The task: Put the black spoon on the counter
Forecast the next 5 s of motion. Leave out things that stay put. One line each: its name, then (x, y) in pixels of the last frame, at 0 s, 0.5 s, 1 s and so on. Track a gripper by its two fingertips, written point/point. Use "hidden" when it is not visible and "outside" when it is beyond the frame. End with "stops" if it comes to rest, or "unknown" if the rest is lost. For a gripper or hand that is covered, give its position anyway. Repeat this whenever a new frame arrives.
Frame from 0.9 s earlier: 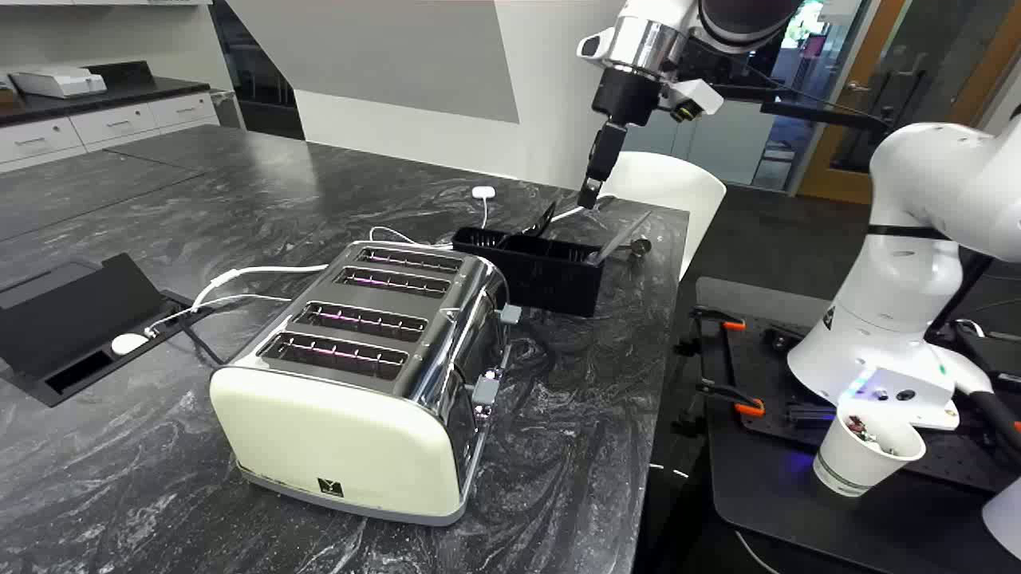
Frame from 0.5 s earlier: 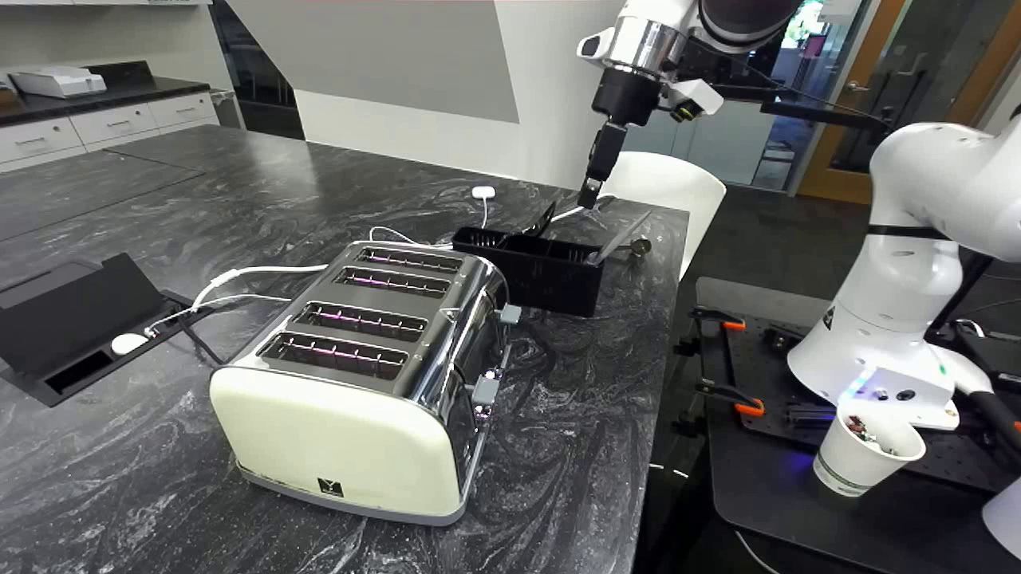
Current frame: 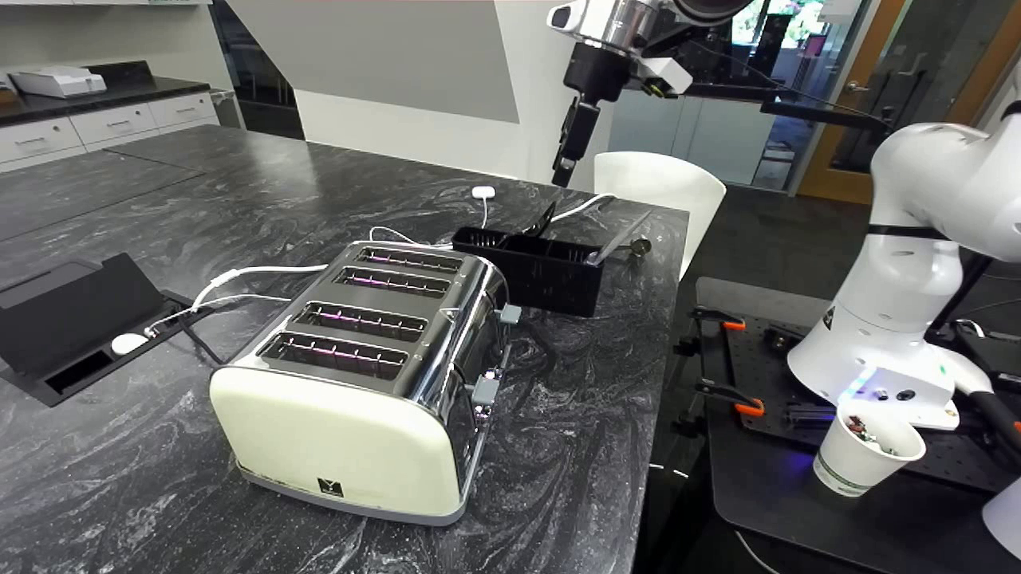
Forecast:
black spoon: (528, 233) (528, 233) (528, 233) (528, 233) (529, 232) (531, 231) (524, 232) (515, 211) (529, 188) (543, 165) (556, 149)
gripper: (557, 171)/(559, 185) (527, 170)/(530, 192) (515, 200)/(522, 220) (521, 214)/(527, 232) (526, 219)/(532, 235) (527, 228)/(531, 239) (523, 227)/(524, 229) (520, 203)/(520, 205) (531, 148)/(531, 150) (550, 131)/(549, 133) (580, 149)/(578, 151)

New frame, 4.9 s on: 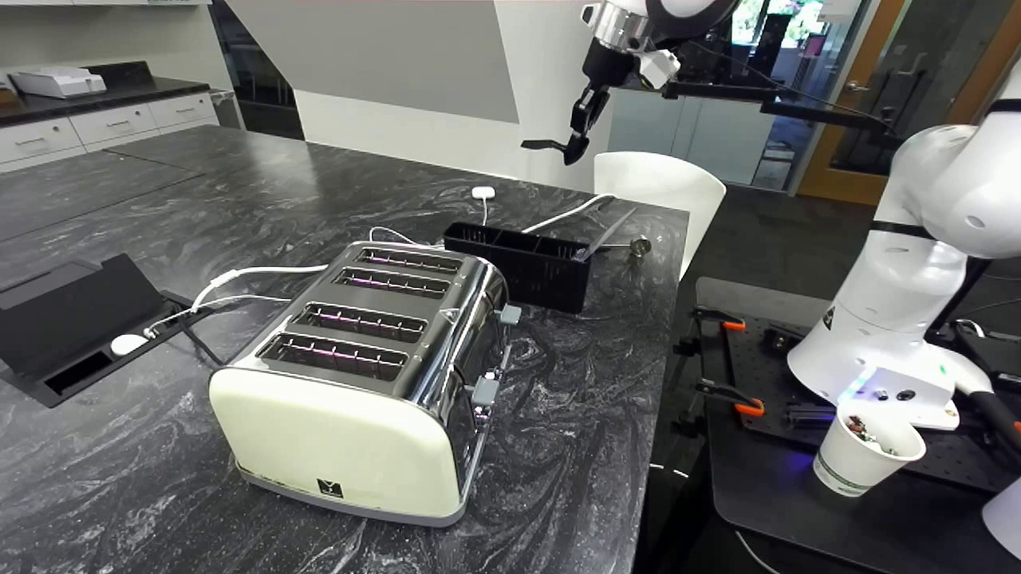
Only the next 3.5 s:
black spoon: (554, 148) (563, 153) (572, 157) (579, 167) (576, 198) (573, 228) hidden hidden
gripper: (574, 146)/(572, 147) (585, 155)/(582, 156) (585, 156)/(582, 157) (588, 170)/(584, 169) (597, 196)/(593, 195) (595, 227)/(591, 227) (593, 238)/(581, 238) (602, 209)/(567, 204)

